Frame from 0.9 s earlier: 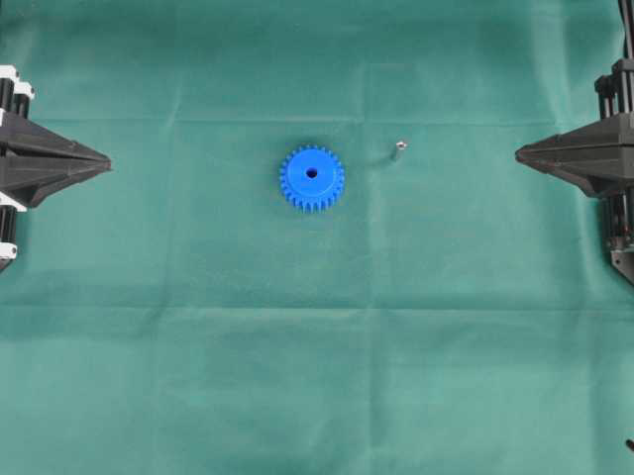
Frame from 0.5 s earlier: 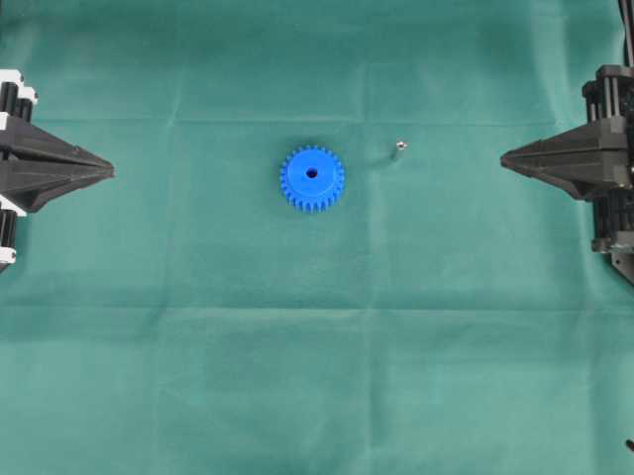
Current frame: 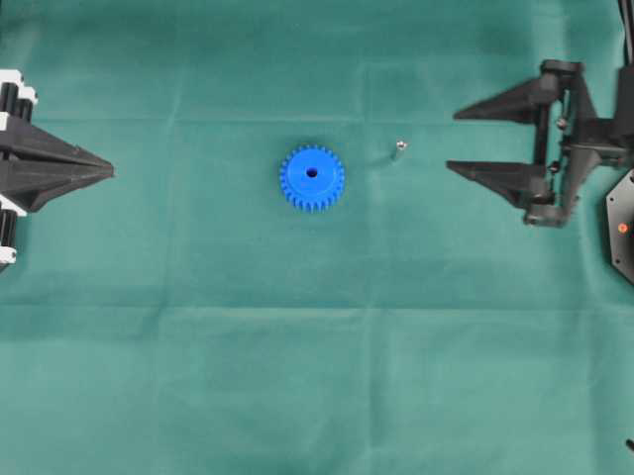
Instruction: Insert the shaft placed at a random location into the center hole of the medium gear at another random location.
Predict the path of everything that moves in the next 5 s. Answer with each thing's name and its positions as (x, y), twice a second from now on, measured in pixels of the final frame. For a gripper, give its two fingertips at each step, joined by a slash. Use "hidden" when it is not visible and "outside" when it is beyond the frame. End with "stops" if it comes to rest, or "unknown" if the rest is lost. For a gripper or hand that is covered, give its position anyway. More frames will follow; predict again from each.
small metal shaft: (399, 150) (399, 150) (399, 150) (399, 149) (398, 148) (398, 144) (399, 138) (381, 140) (346, 148) (312, 155) (312, 162)
robot's right gripper: (441, 170)/(448, 105) (409, 167)/(420, 110) (395, 170)/(408, 117) (387, 168)/(399, 125) (392, 150)/(394, 142) (393, 141)/(395, 132) (395, 134)/(397, 125) (366, 143)/(368, 134) (305, 154)/(307, 145) (299, 155)/(301, 146) (302, 161)/(303, 152)

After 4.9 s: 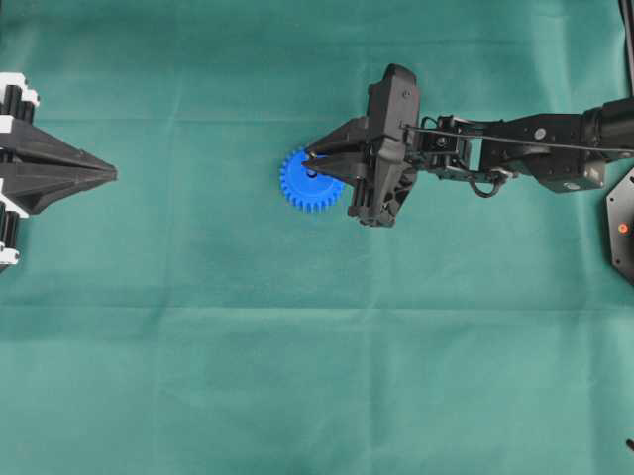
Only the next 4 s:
robot's right gripper: (302, 160)/(303, 151) (304, 167)/(306, 159) (305, 172)/(306, 163) (304, 171)/(306, 163) (299, 195)/(308, 140) (305, 180)/(315, 126) (330, 175)/(339, 119) (380, 181)/(388, 124) (396, 183)/(404, 126)

